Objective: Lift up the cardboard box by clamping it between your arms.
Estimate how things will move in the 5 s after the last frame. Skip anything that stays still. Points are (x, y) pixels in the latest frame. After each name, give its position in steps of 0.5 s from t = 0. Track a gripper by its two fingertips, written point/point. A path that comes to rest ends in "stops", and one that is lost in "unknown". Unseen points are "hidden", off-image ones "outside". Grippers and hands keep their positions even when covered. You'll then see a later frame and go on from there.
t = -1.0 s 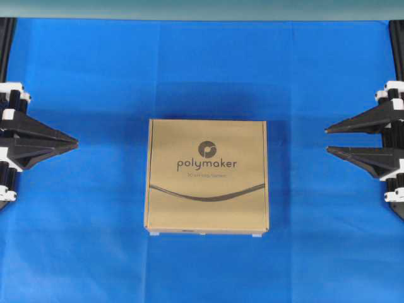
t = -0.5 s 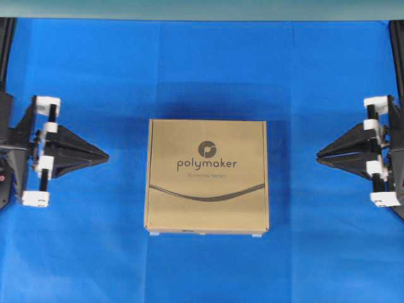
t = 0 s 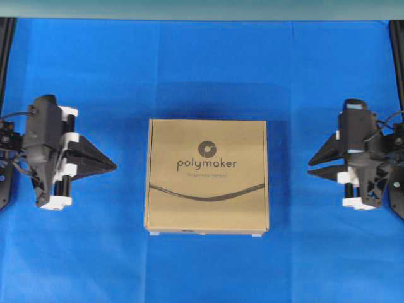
brown Polymaker cardboard box: (207, 176) (207, 176) (207, 176) (207, 176) (208, 176) (209, 173) (210, 167) (212, 159) (213, 155) (215, 150) (216, 148)
left gripper: (116, 165)/(116, 169) (125, 157)/(125, 186) (138, 161)/(139, 194) (145, 163)/(144, 196) (149, 163)/(147, 195) (149, 159)/(147, 191) (148, 152)/(145, 185) (144, 143)/(141, 179) (142, 136)/(138, 174) (139, 130)/(135, 171) (137, 128)/(133, 170)
right gripper: (308, 164)/(307, 172) (302, 160)/(301, 186) (285, 159)/(283, 189) (272, 160)/(272, 191) (268, 161)/(269, 192) (269, 158)/(270, 189) (274, 150)/(276, 184) (281, 142)/(283, 178) (286, 135)/(289, 174) (293, 129)/(296, 170) (296, 126)/(299, 169)

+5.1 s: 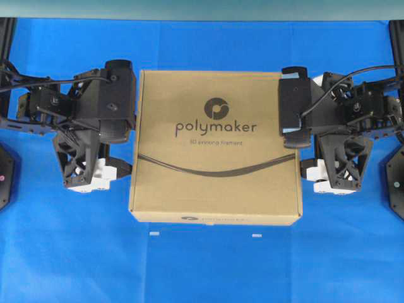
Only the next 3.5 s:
brown Polymaker cardboard box: (216, 148) (215, 153) (211, 160) (208, 167) (209, 171) (210, 173) stops
left gripper: (137, 128)/(133, 170) (140, 134)/(136, 174) (143, 142)/(140, 179) (146, 151)/(143, 185) (150, 154)/(147, 187) (152, 157)/(149, 189) stops
right gripper: (297, 126)/(299, 169) (292, 135)/(294, 175) (282, 143)/(284, 180) (273, 152)/(274, 186) (271, 156)/(272, 189) (270, 159)/(271, 191) (268, 160)/(269, 191) (267, 160)/(268, 191)

